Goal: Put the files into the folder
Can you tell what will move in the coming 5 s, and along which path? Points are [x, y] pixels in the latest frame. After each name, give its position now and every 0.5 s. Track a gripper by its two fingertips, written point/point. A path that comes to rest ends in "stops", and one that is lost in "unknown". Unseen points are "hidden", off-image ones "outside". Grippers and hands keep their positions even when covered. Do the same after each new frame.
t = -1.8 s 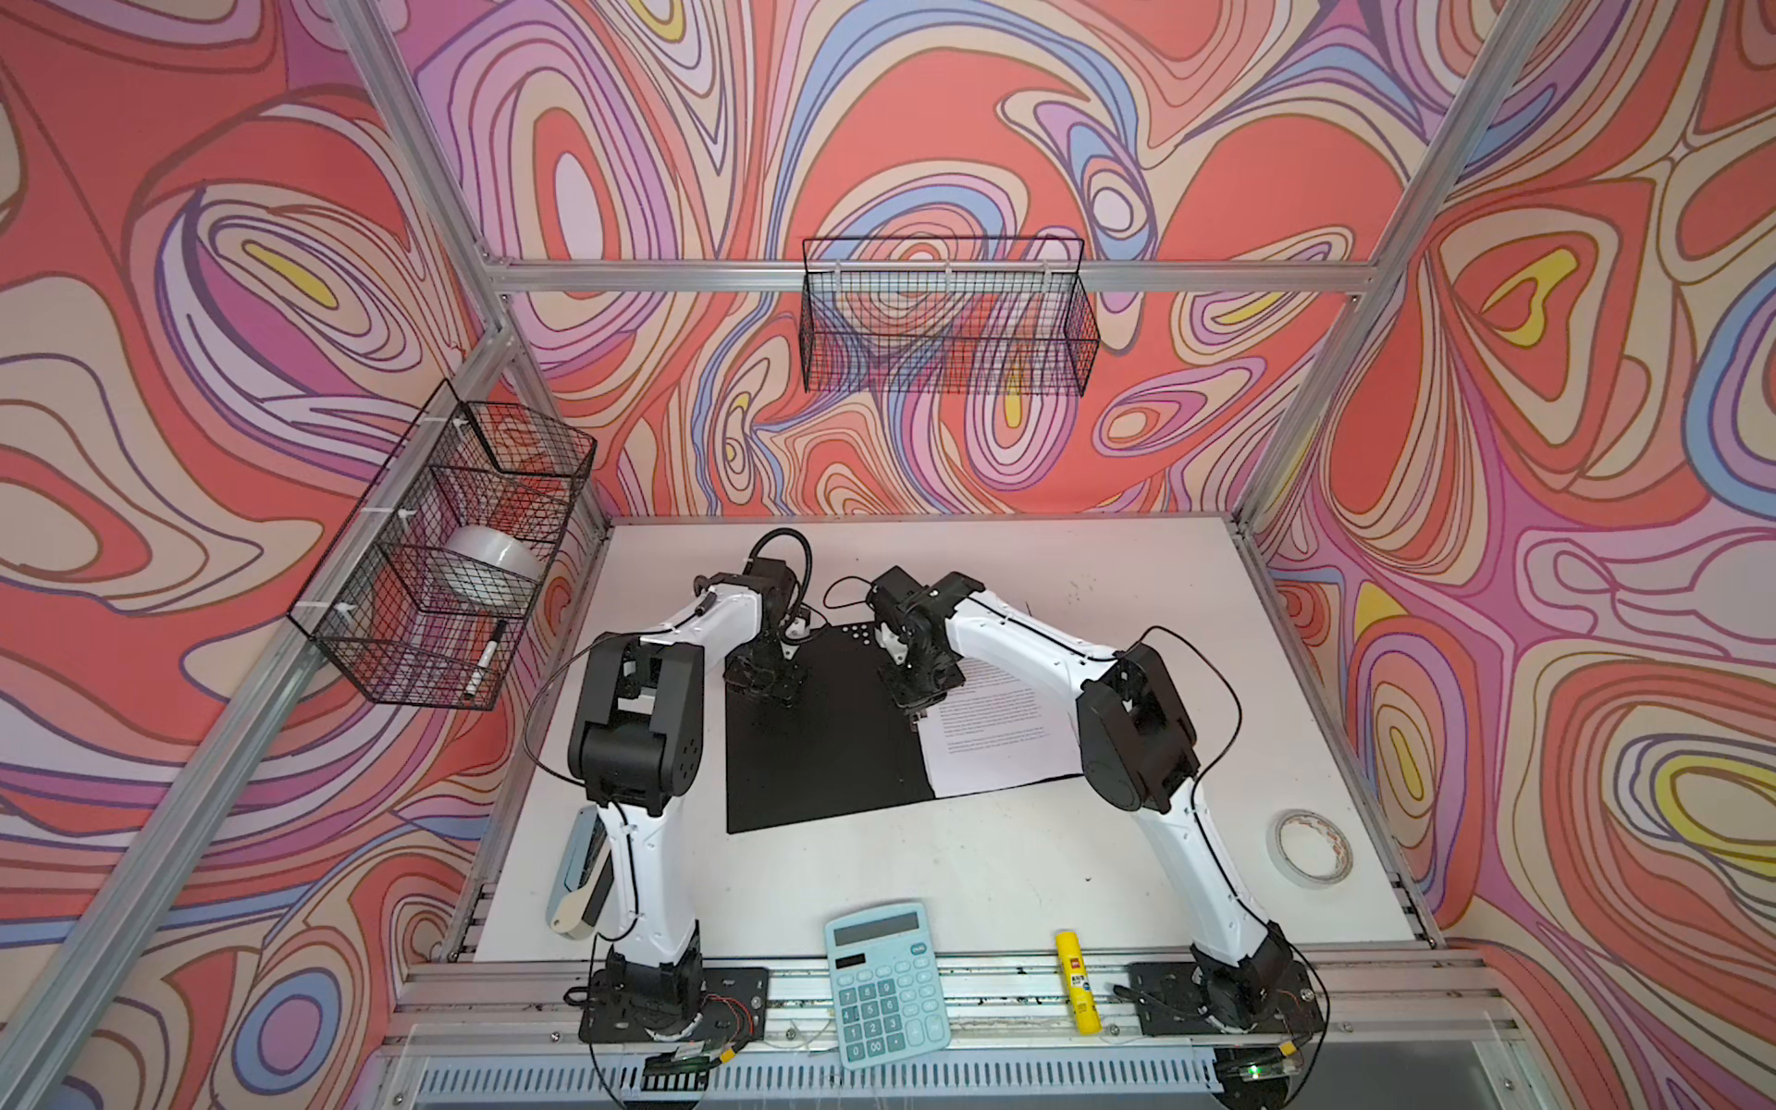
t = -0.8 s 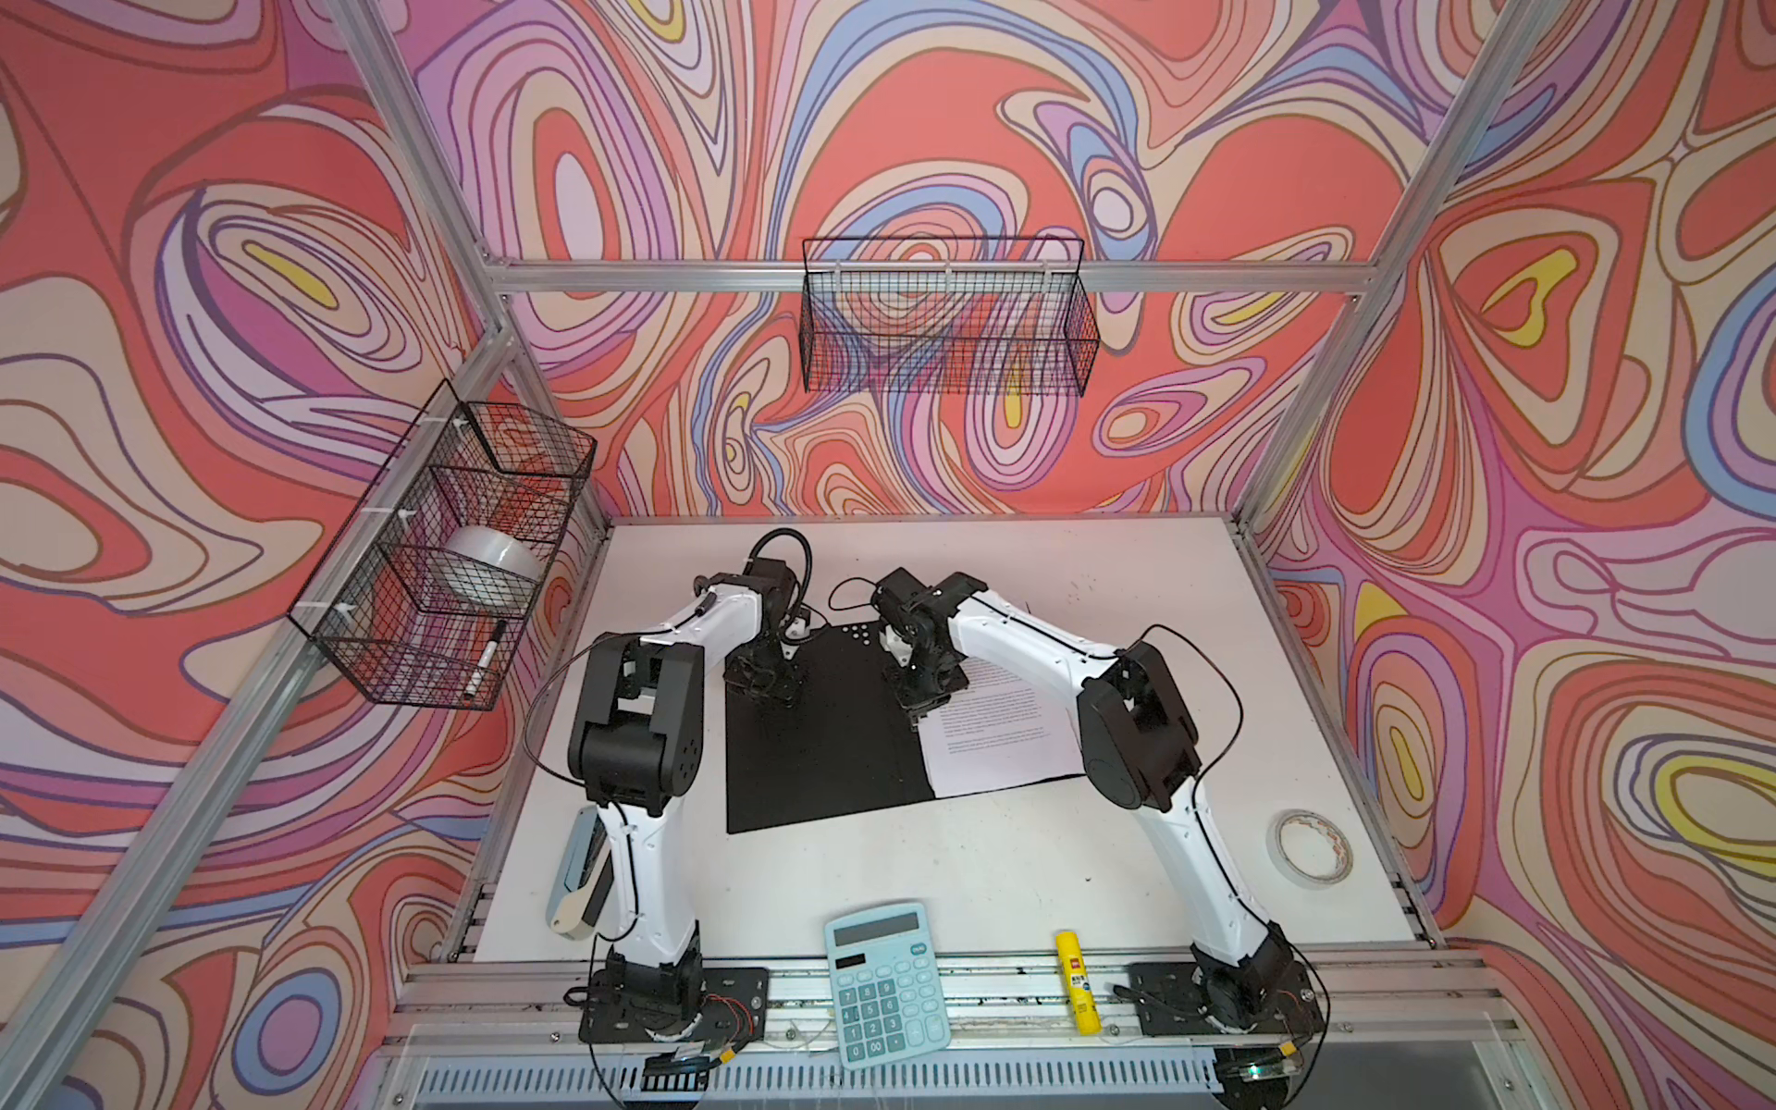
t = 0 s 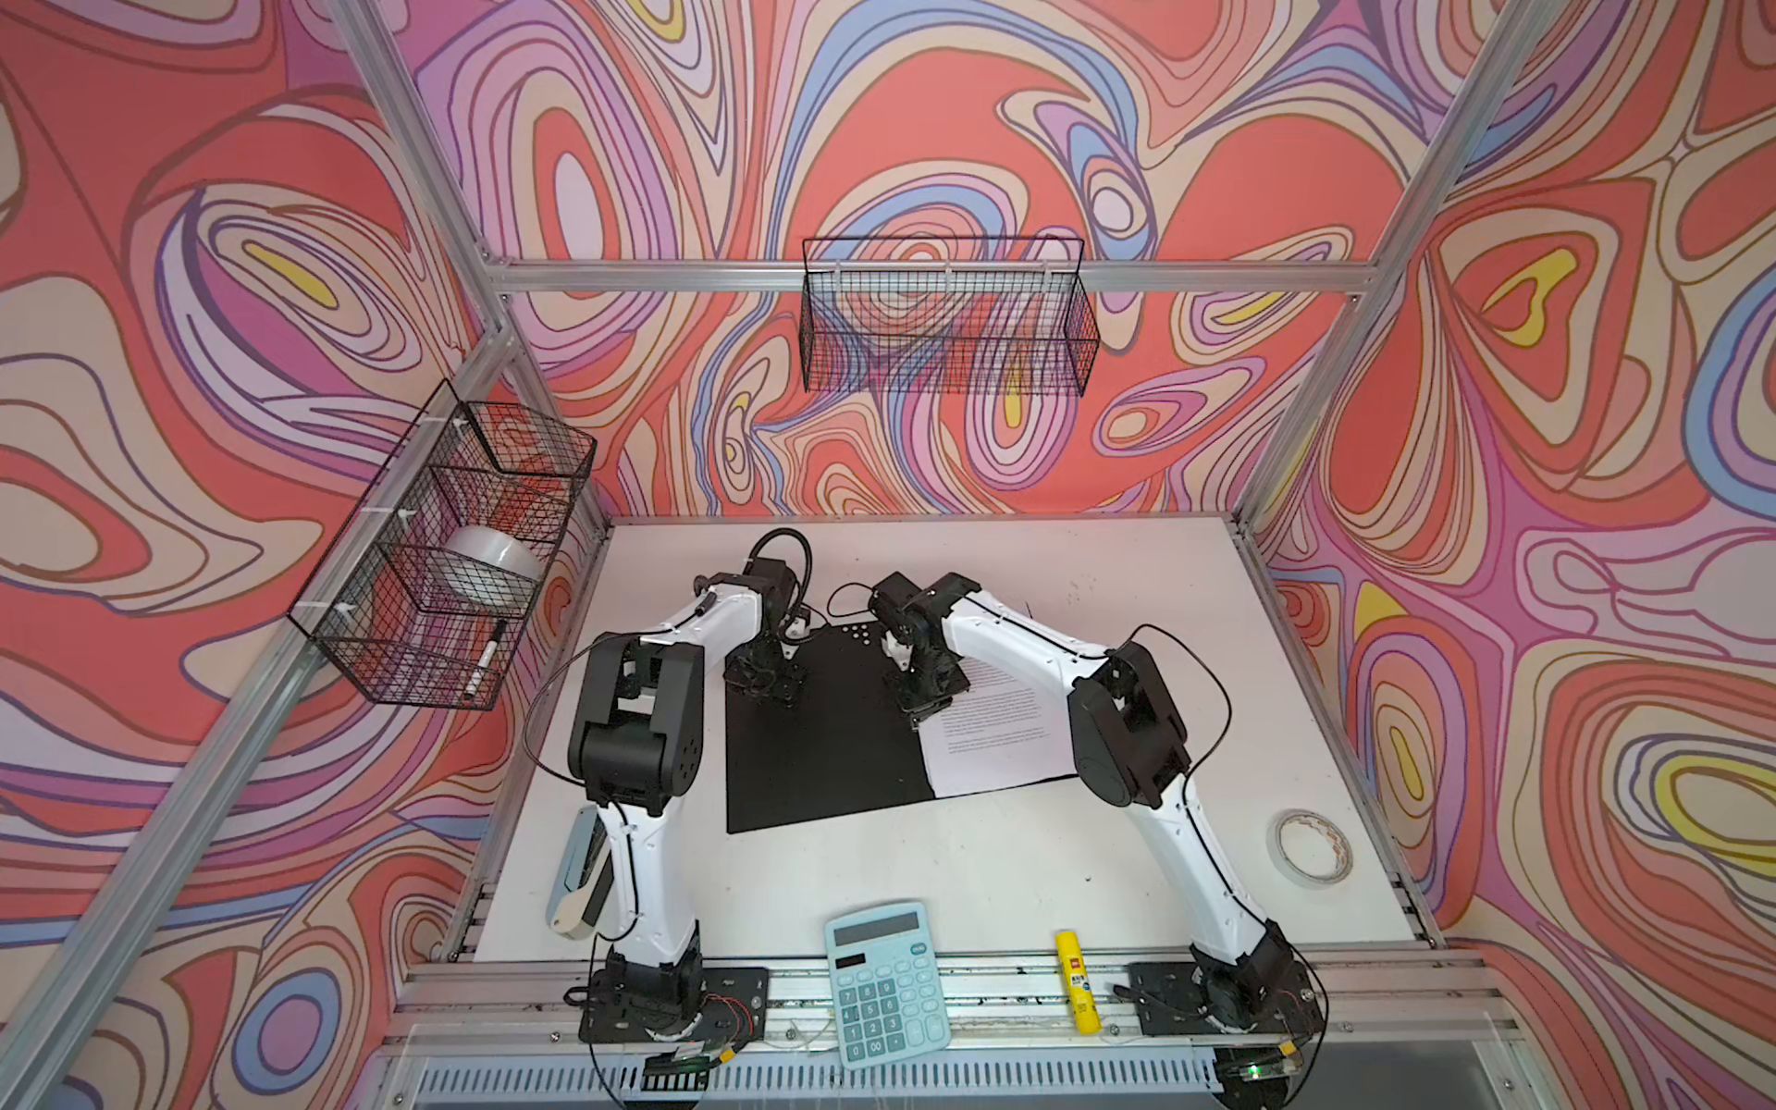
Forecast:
robot's left gripper: [760, 700]/[793, 710] [761, 695]/[794, 706] [756, 661]/[806, 677] [705, 713]/[767, 707] [718, 727]/[776, 718] [727, 726]/[782, 715] stops
robot's right gripper: [920, 719]/[921, 718] [928, 708]/[936, 705] [947, 645]/[969, 639] [1055, 653]/[1078, 658] [1056, 653]/[1077, 662] [1051, 660]/[1071, 668] [1052, 671]/[1072, 678] [1055, 680]/[1076, 686] [1054, 686]/[1075, 693] [1047, 701]/[1068, 706] [1048, 702]/[1070, 708]

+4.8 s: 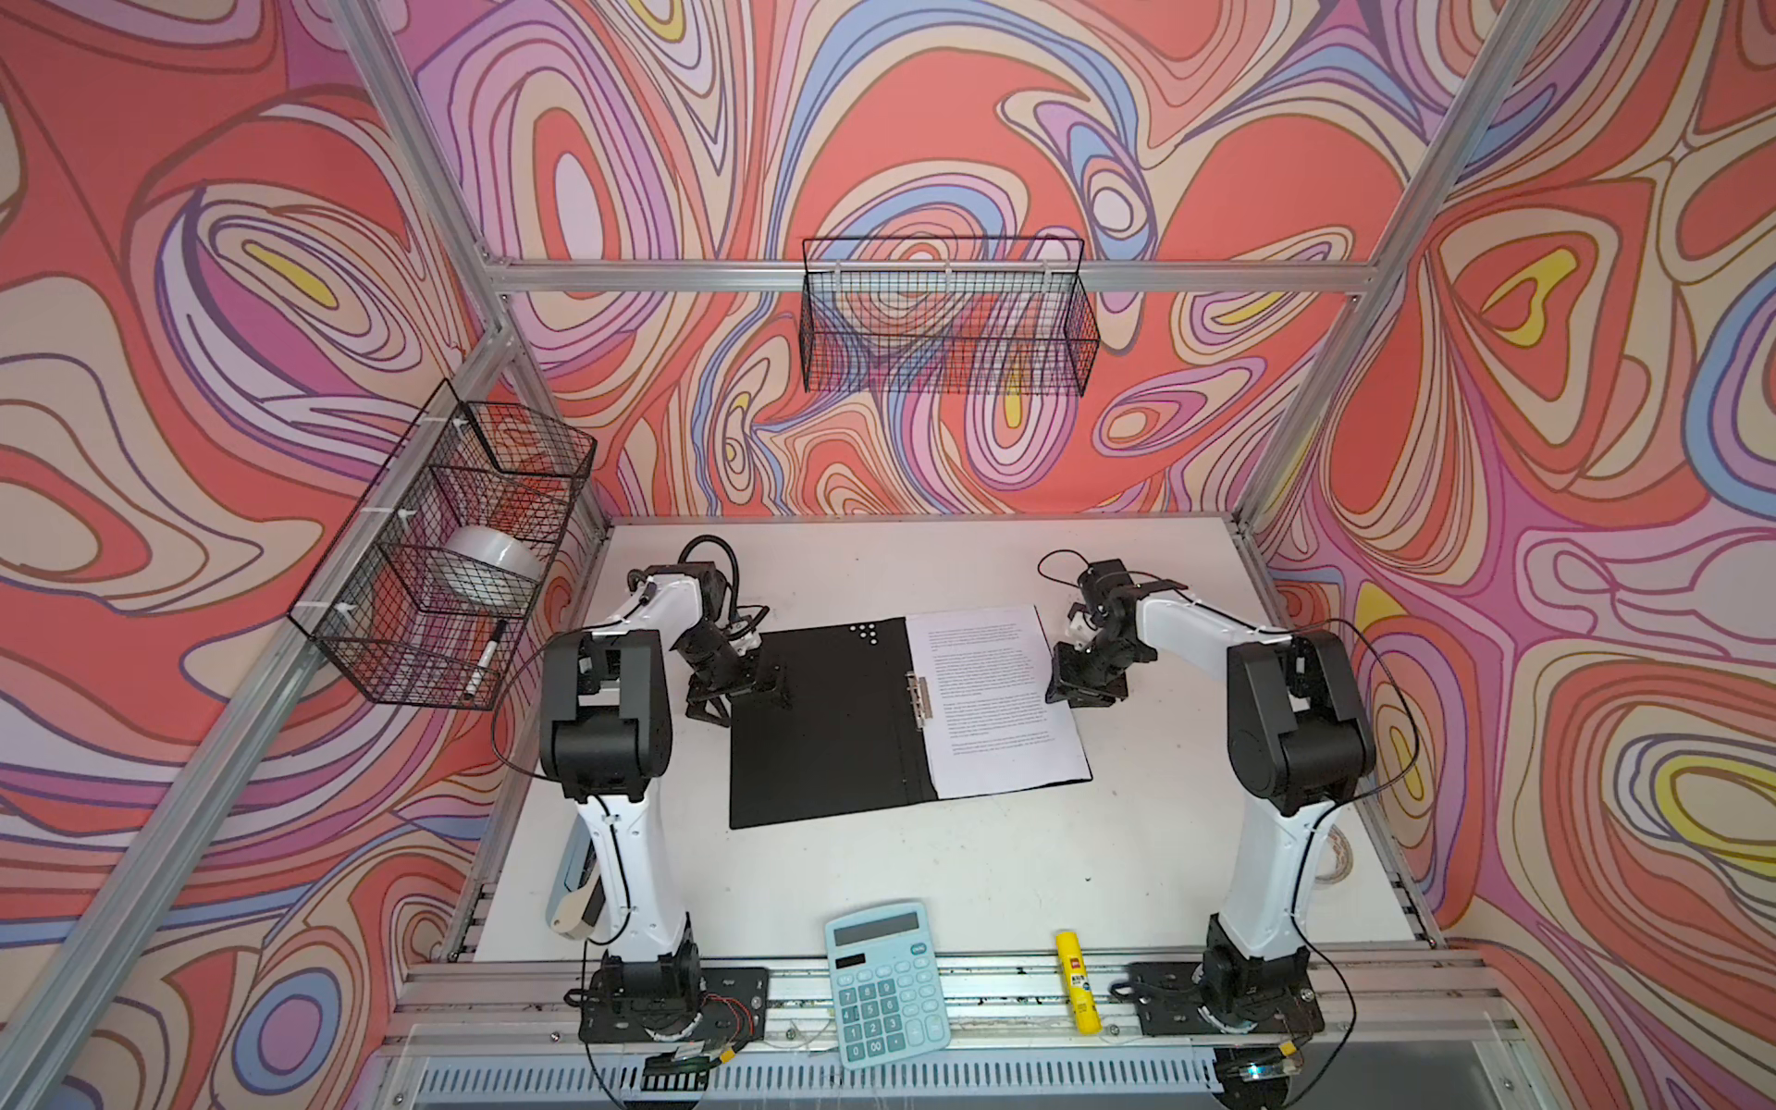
printed paper sheets: [996, 702] [1005, 705] [1013, 702] [1018, 702] [1018, 699] [1010, 702] [1005, 702] [981, 703] [953, 705] [946, 706] [938, 707]
robot's left gripper: [733, 724]/[790, 710] [741, 719]/[788, 700] [749, 711]/[789, 690] [755, 705]/[790, 683] [762, 695]/[793, 674] [787, 689]/[812, 665] [789, 682]/[812, 658] [788, 661]/[812, 640] [798, 654]/[823, 636] stops
robot's right gripper: [1047, 701]/[1068, 707] [1052, 704]/[1074, 709] [1059, 705]/[1082, 710] [1064, 707]/[1086, 711] [1064, 707]/[1087, 711] [1058, 708]/[1080, 712] [1053, 707]/[1075, 712] [1032, 708]/[1054, 712] [996, 713]/[1018, 717] [985, 709]/[1009, 712] [989, 692]/[1016, 694]

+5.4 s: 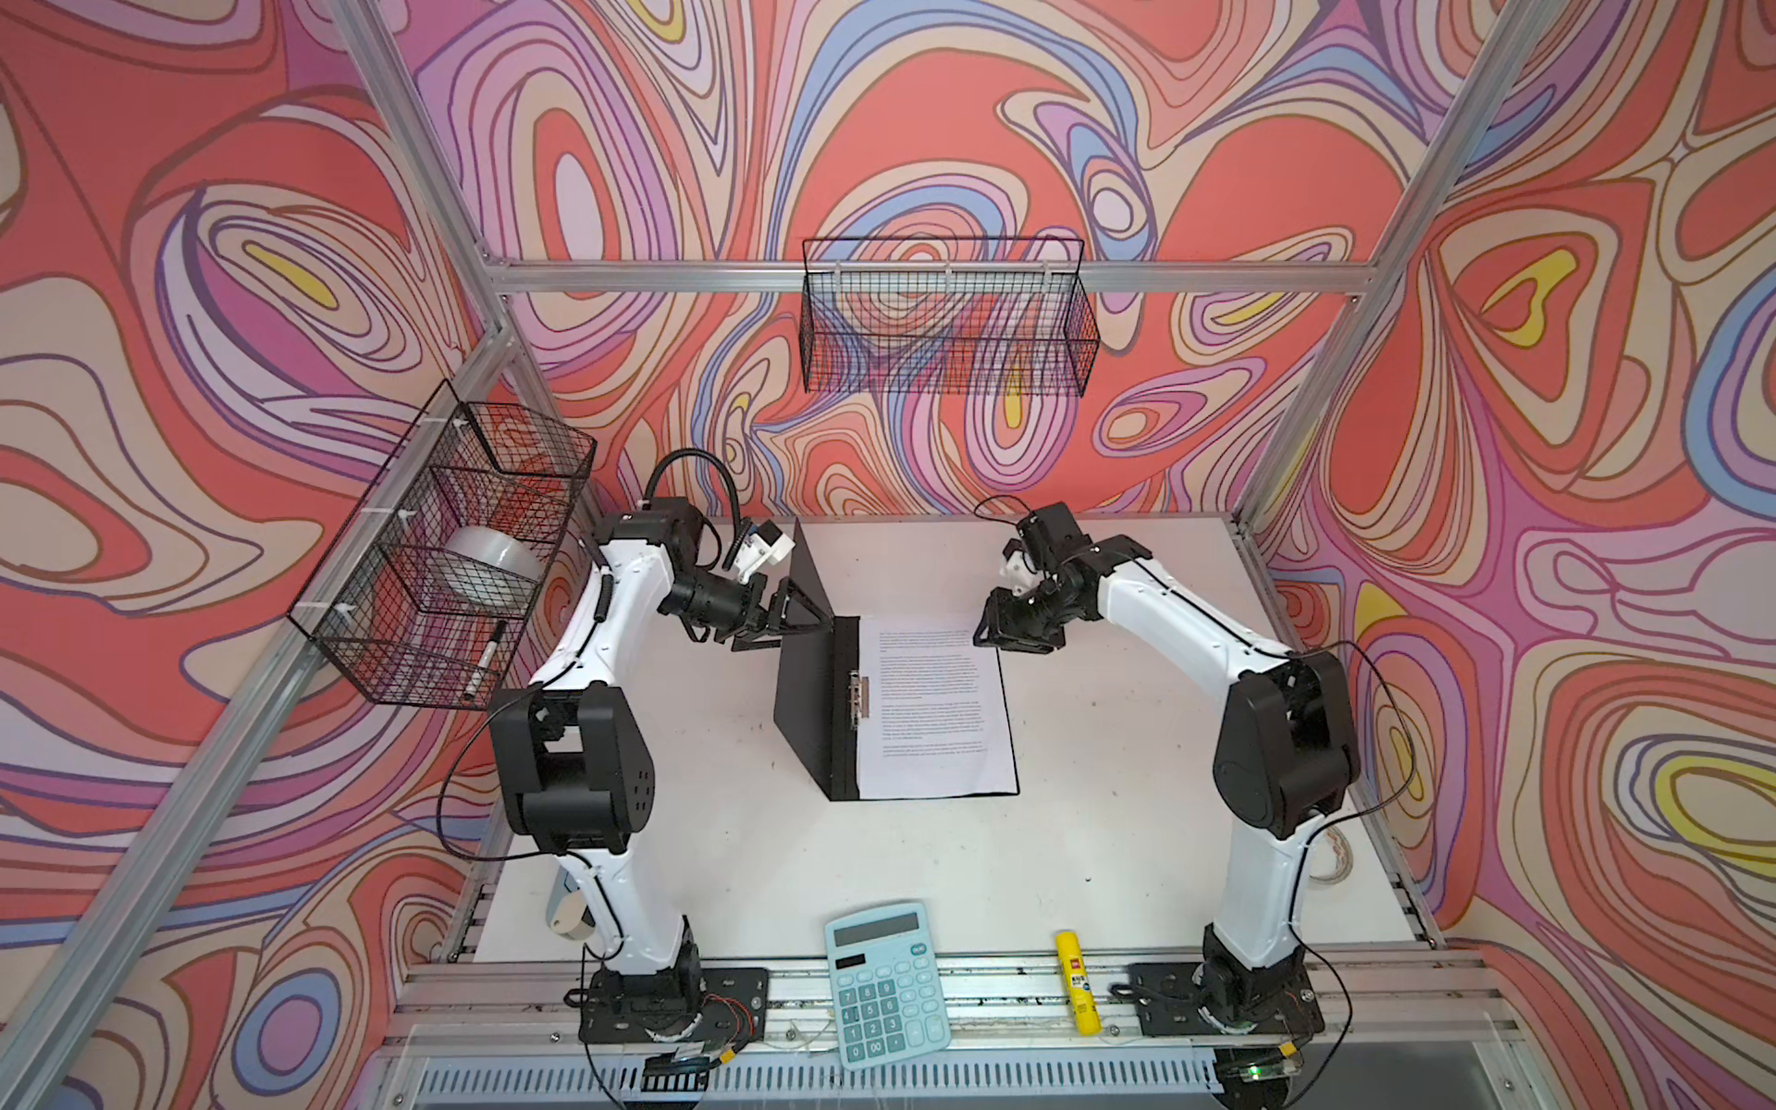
white folder with black interior: [896, 691] [916, 691] [919, 688] [919, 687] [919, 685] [921, 685] [922, 687] [926, 697] stops
robot's left gripper: [797, 640]/[828, 626] [829, 627]/[863, 618] [860, 631]/[894, 624] [866, 634]/[900, 627] [888, 633]/[922, 631] [871, 624]/[905, 621] [823, 644]/[860, 639] stops
robot's right gripper: [974, 640]/[999, 645] [916, 584]/[931, 597] [905, 577]/[916, 593] [901, 576]/[911, 593] [902, 581]/[912, 598] [905, 597]/[918, 613] [932, 627]/[954, 639] [966, 663]/[994, 670] [985, 680]/[1016, 685] [982, 690]/[1012, 695] [969, 693]/[997, 701]

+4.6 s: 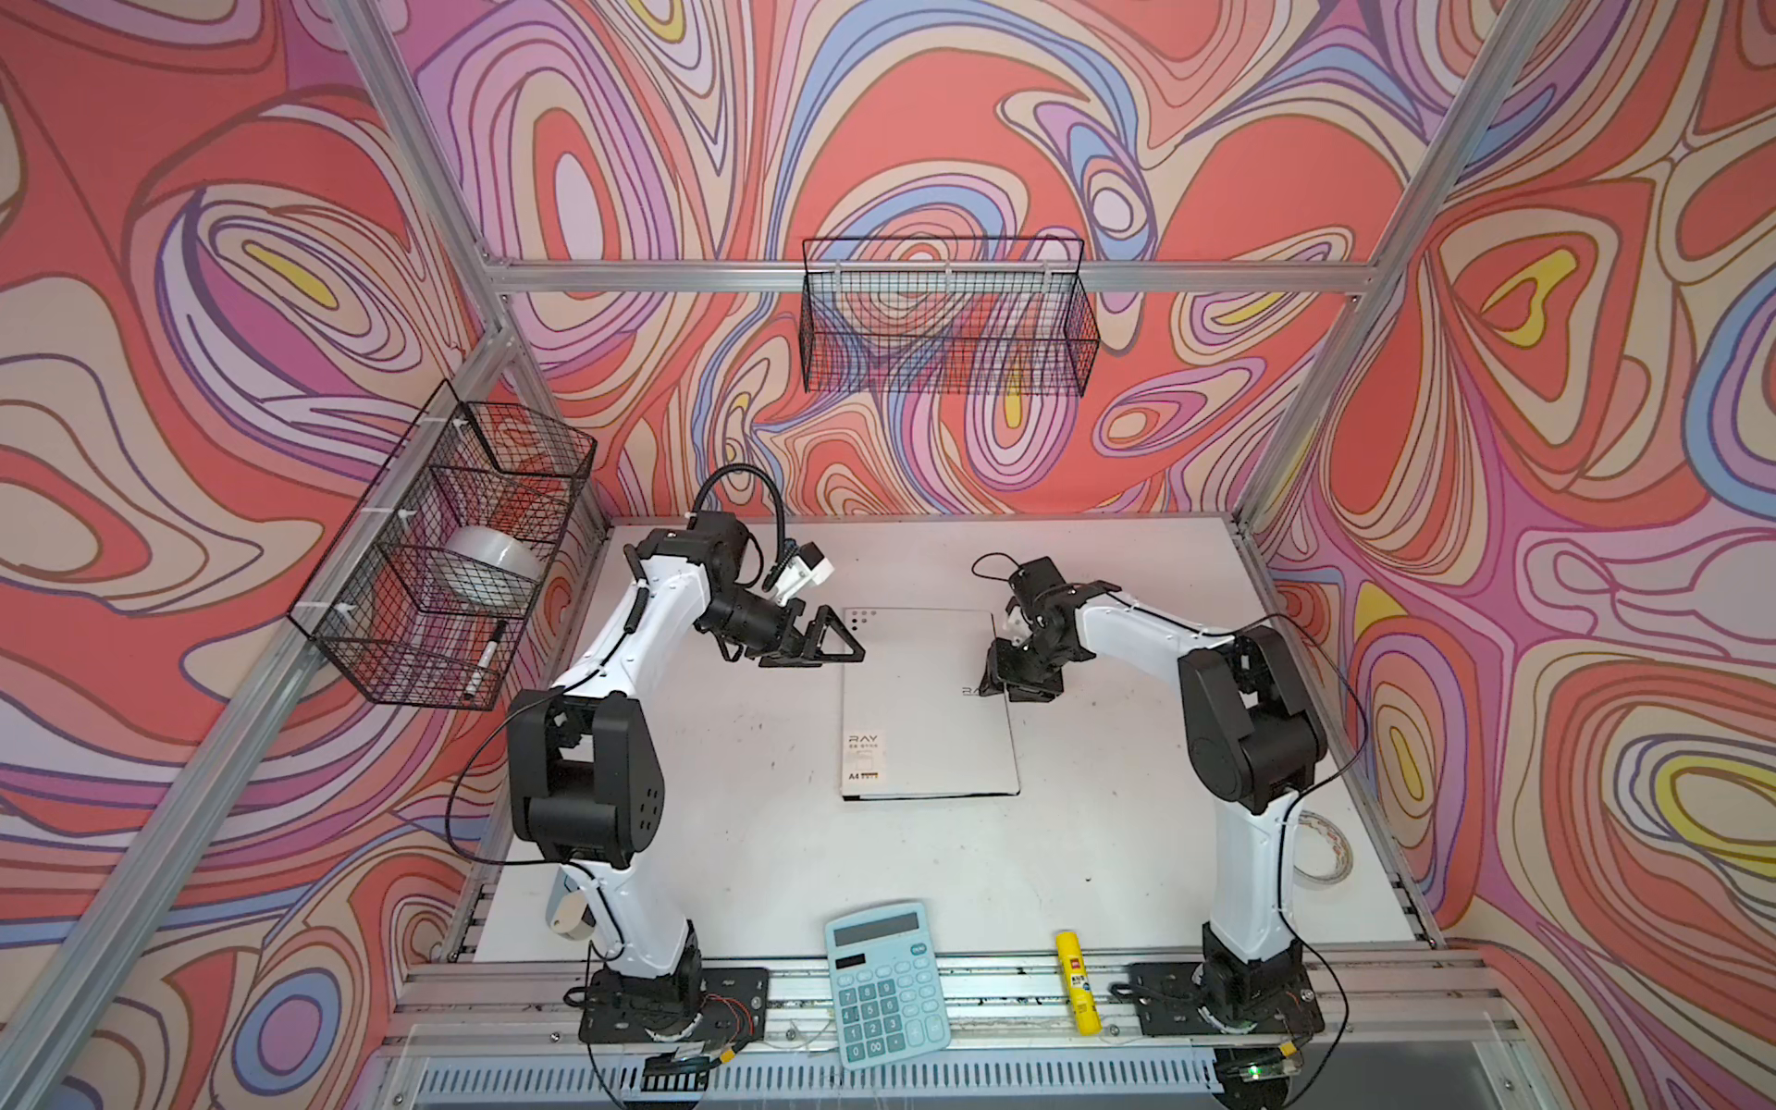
robot's left gripper: [822, 662]/[859, 656] [816, 656]/[855, 649] [787, 647]/[835, 643] [685, 647]/[742, 629] [676, 676]/[736, 664] [684, 678]/[743, 674] [686, 675]/[746, 678] stops
robot's right gripper: [981, 692]/[1009, 698] [963, 694]/[990, 702] [973, 673]/[1004, 679] [1034, 586]/[1080, 593] [1083, 607]/[1149, 609] [1136, 647]/[1204, 657] [1130, 647]/[1196, 657] stops

